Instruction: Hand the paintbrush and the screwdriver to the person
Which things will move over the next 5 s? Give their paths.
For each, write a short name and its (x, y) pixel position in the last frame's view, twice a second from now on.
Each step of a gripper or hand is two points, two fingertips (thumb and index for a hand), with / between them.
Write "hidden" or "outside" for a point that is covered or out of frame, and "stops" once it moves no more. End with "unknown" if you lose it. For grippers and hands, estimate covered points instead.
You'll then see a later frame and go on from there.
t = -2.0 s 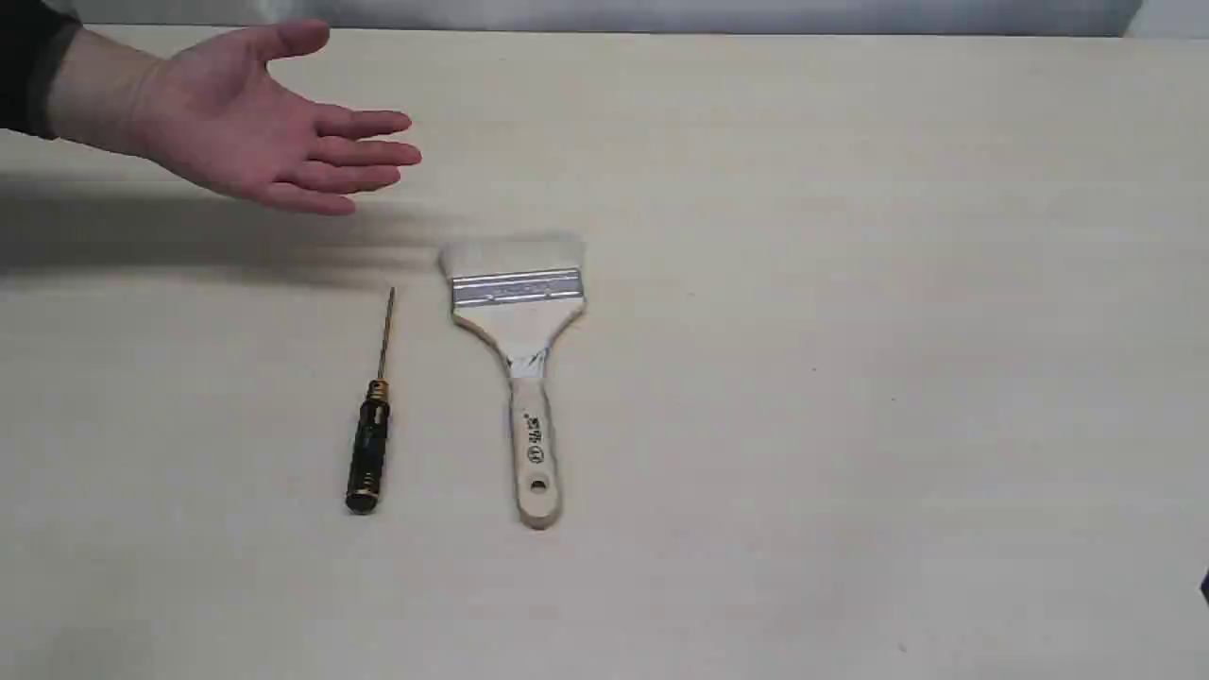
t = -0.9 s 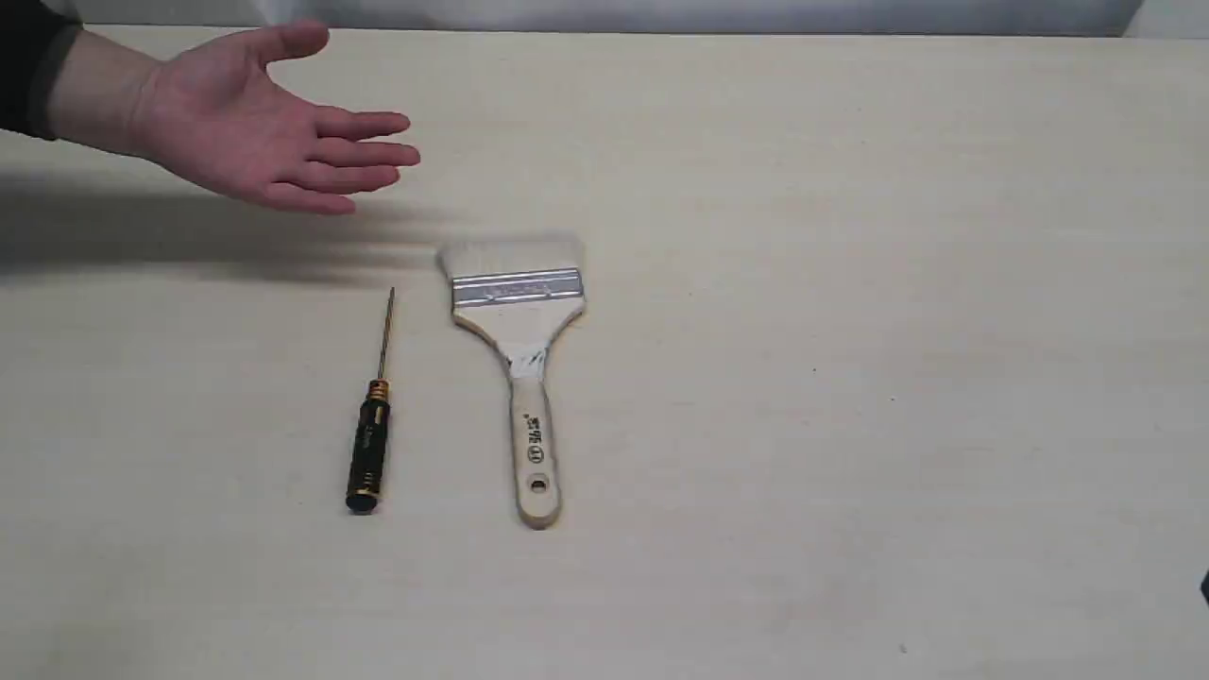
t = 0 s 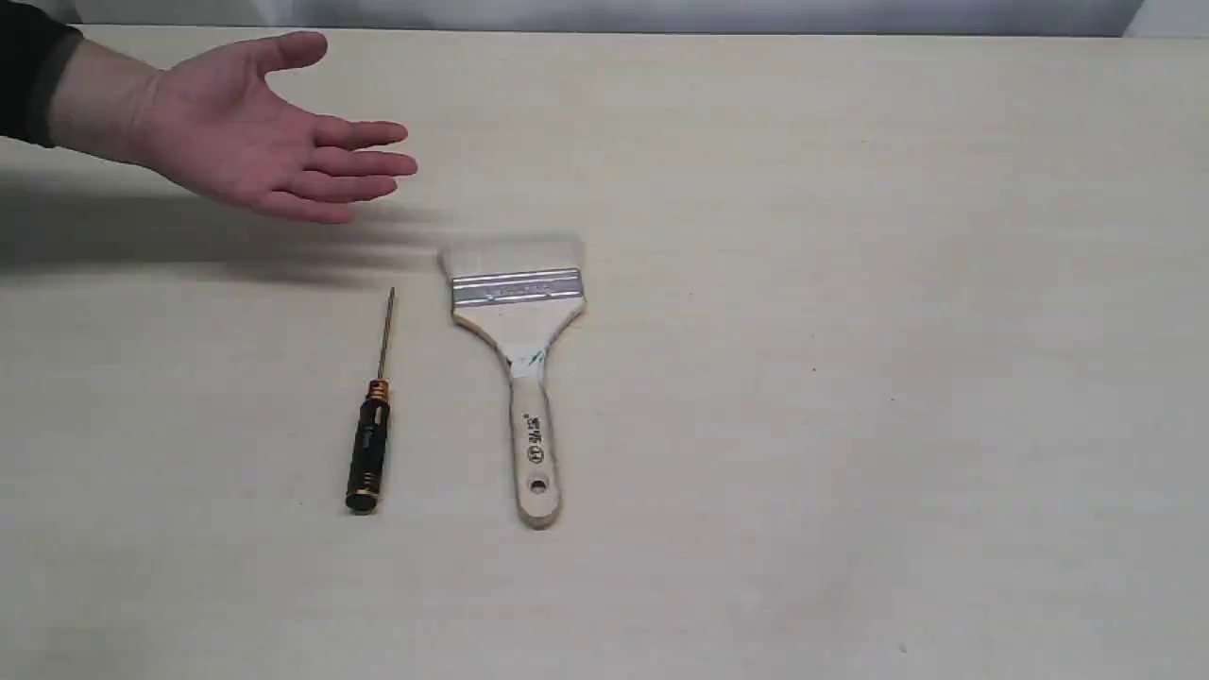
wide paintbrush with wooden handle: (523, 368) (523, 368) (523, 368) (523, 368) (523, 368) (523, 368) (523, 368) (523, 368) (523, 368) (517, 368) (461, 207)
robot's right gripper: outside outside outside outside (770, 139)/(805, 125) (595, 251)/(682, 228) (522, 342)/(602, 325) (473, 363)/(553, 341) (489, 401)/(567, 380) (496, 390)/(544, 376) (448, 243)/(503, 234)

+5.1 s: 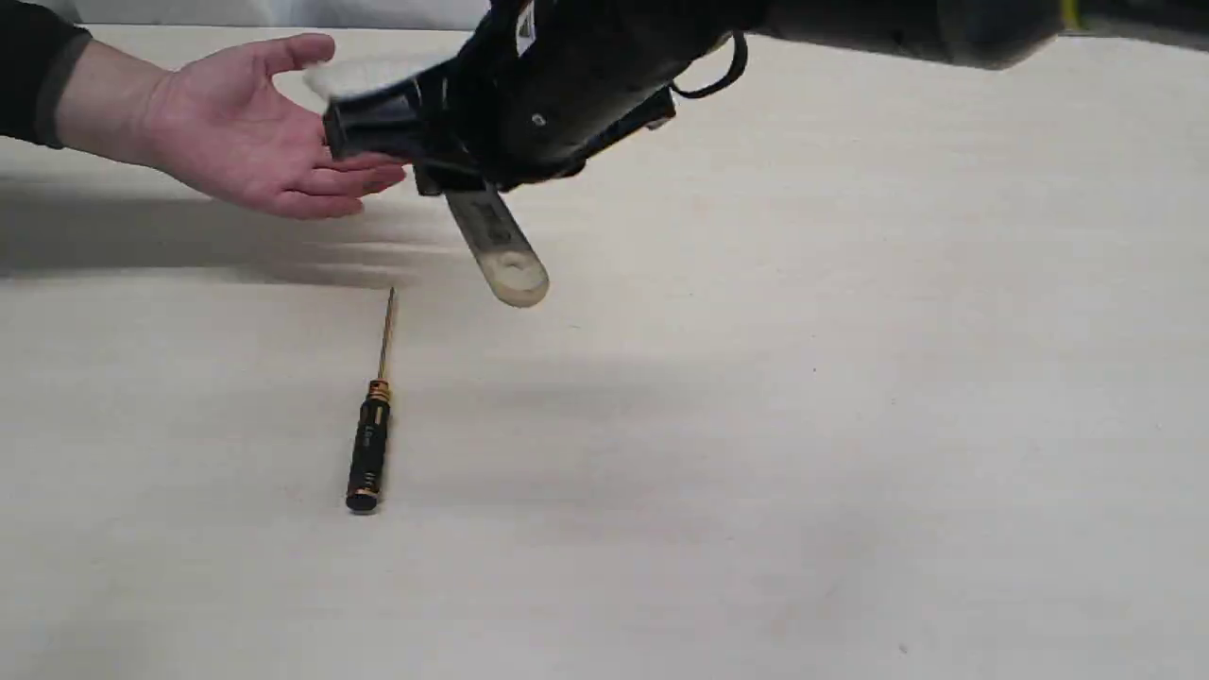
wide paintbrush with wooden handle: (448, 166) (382, 176) (316, 185) hidden hidden hidden hidden hidden hidden hidden hidden
black and gold screwdriver: (374, 406) (374, 406) (374, 406) (374, 406) (374, 406) (374, 406) (374, 406) (370, 408) (330, 376) (227, 201) (216, 150)
person's hand: (332, 43)/(408, 132) (325, 68)/(404, 161) (317, 92)/(400, 189) outside outside outside outside (356, 5)/(444, 100) (360, 29)/(435, 131) (349, 62)/(430, 173) (322, 107)/(408, 213)
robot's right gripper: (426, 200)/(484, 193) (310, 122)/(367, 116) (279, 232)/(350, 214) (227, 142)/(313, 131) (299, 144)/(385, 121) (296, 299)/(374, 272) (310, 437)/(400, 403) (342, 462)/(396, 440) (336, 452)/(369, 437) (213, 207)/(256, 191) (194, 221)/(257, 190)

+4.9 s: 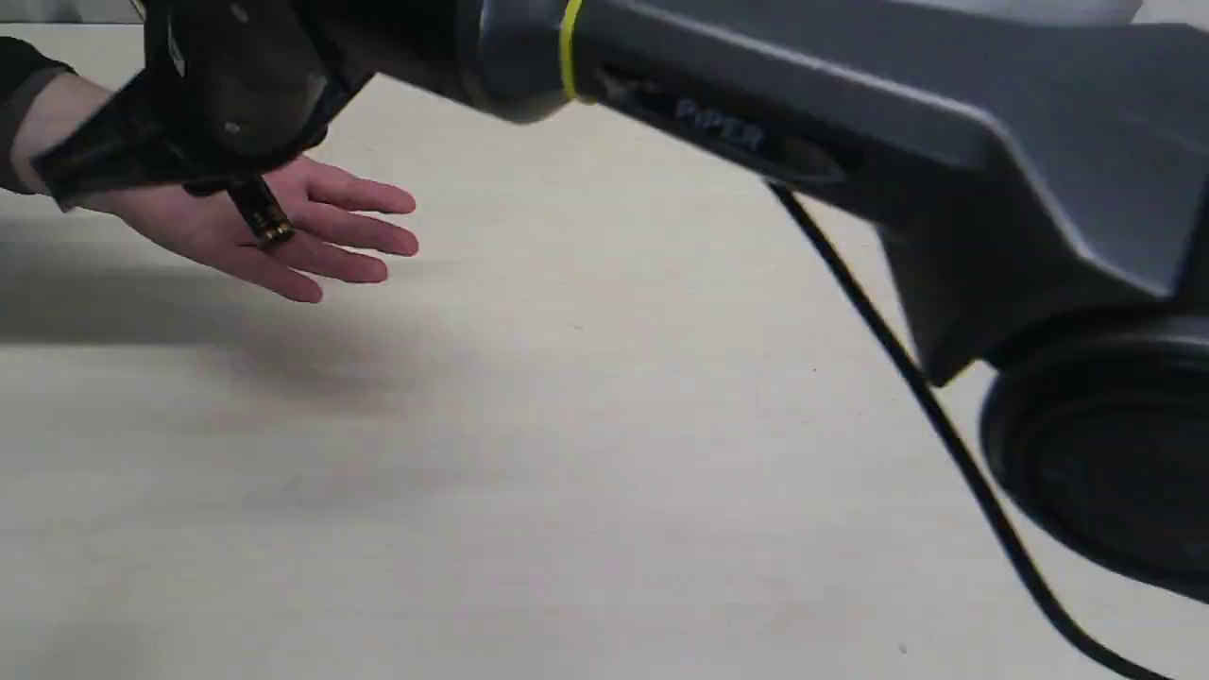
black and gold screwdriver: (212, 144) (234, 178) hidden hidden hidden hidden hidden hidden hidden hidden hidden
person's hand: (325, 98)/(414, 202) (309, 144)/(385, 257) outside outside outside outside outside outside outside outside outside
robot's right gripper: (197, 189)/(248, 166) (231, 184)/(244, 177) outside outside outside (967, 249)/(977, 242) (1193, 255)/(1204, 252) outside outside outside outside

